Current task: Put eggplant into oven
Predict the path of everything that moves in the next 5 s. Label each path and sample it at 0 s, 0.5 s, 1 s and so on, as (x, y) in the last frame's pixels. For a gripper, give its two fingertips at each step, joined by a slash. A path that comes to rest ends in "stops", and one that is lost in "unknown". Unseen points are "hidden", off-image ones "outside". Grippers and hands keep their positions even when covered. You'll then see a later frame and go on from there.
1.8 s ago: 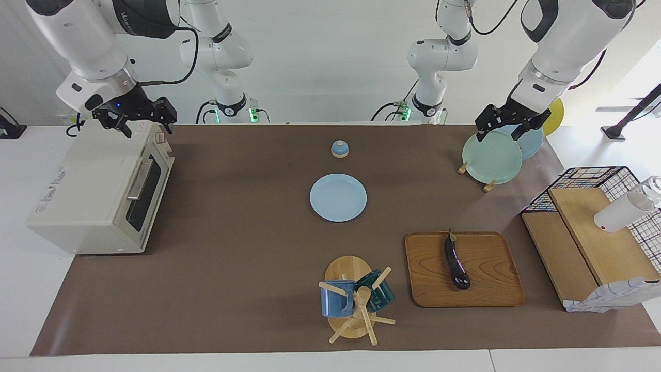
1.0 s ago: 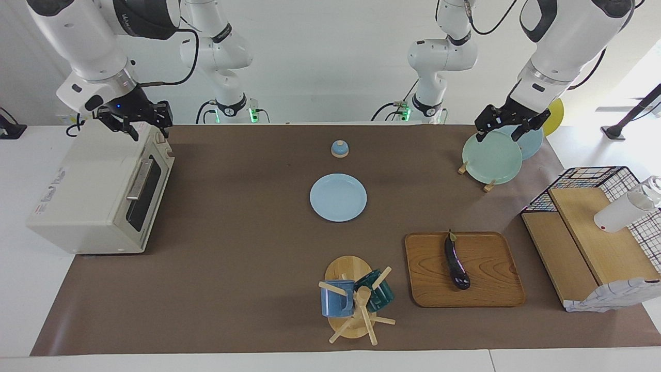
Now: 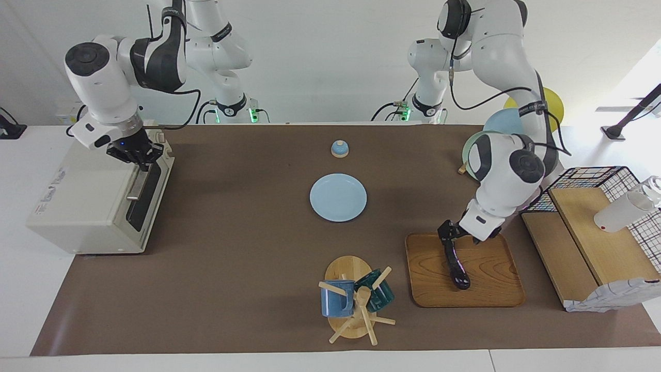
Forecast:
dark purple eggplant: (456, 262) (456, 262) (456, 262) (457, 264) (445, 255) (398, 219) (359, 202) (343, 195) stops
toaster oven door with glass window: (148, 192) (148, 192) (159, 194) (169, 203) (177, 209) stops
robot's left gripper: (447, 243)/(477, 242) (441, 264)/(470, 264) (440, 264)/(469, 264) (448, 265)/(462, 266) (450, 264)/(461, 264) (399, 221)/(410, 221) (343, 202)/(353, 202) (336, 198)/(345, 198) (332, 198)/(354, 197) (369, 203)/(397, 200) (446, 201)/(477, 198)
robot's right gripper: (143, 170)/(144, 170) (143, 172)/(143, 172) (171, 178)/(172, 178) (203, 199)/(203, 199) (211, 209)/(212, 209) (217, 209)/(217, 209) (225, 199)/(225, 199) (189, 165)/(208, 167) (175, 147)/(209, 146) (226, 155)/(260, 152) (312, 171)/(343, 170)

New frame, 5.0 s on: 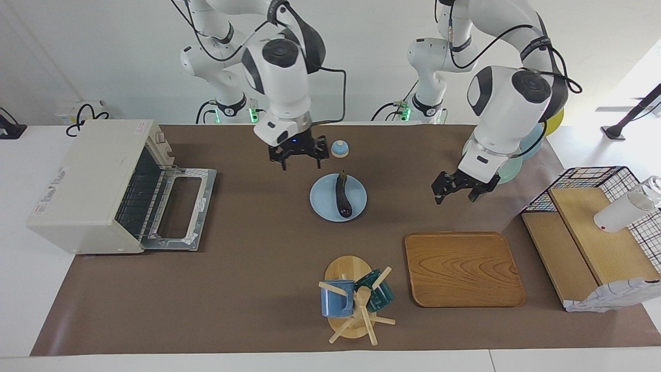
dark purple eggplant: (343, 196) (343, 196) (343, 196) (343, 196) (339, 195) (312, 193) (247, 193) (159, 194) (138, 199) (136, 197) (147, 193)
light blue plate: (338, 197) (338, 197) (338, 197) (338, 197) (335, 196) (307, 194) (247, 193) (171, 193) (150, 197) stops
robot's left gripper: (441, 203)/(471, 200) (466, 172)/(498, 171) (469, 149)/(503, 148) stops
robot's right gripper: (303, 170)/(334, 169) (354, 189)/(381, 188) (357, 195)/(378, 193) (362, 193)/(370, 192) (362, 191)/(363, 191) (334, 187)/(335, 187) (248, 181)/(249, 181) (192, 186)/(192, 186) (180, 188)/(181, 188) (171, 186)/(173, 185) (165, 186)/(185, 182)

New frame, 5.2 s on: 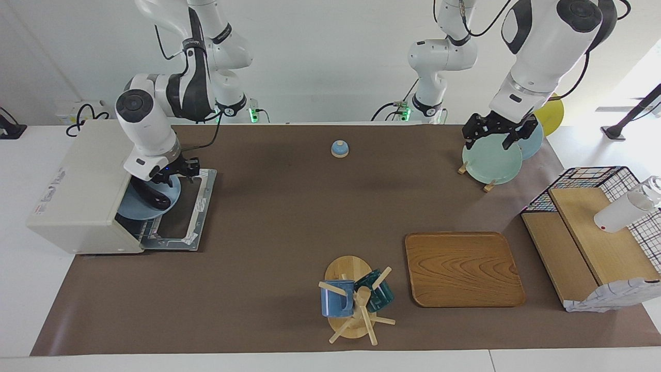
light blue plate: (148, 194) (148, 194) (148, 194) (148, 194) (148, 194) (131, 193) (125, 192) stops
toaster oven door with glass window: (180, 209) (180, 209) (180, 209) (180, 209) (180, 209) (161, 197) (149, 193) stops
robot's right gripper: (176, 185)/(195, 182) (226, 202)/(226, 202) (224, 209)/(225, 209) (215, 209)/(216, 209) (211, 209)/(211, 209) (185, 189)/(185, 189) (151, 170)/(151, 170) (151, 145)/(157, 145) (136, 140)/(165, 137) (134, 145)/(172, 141) (125, 144)/(164, 141)

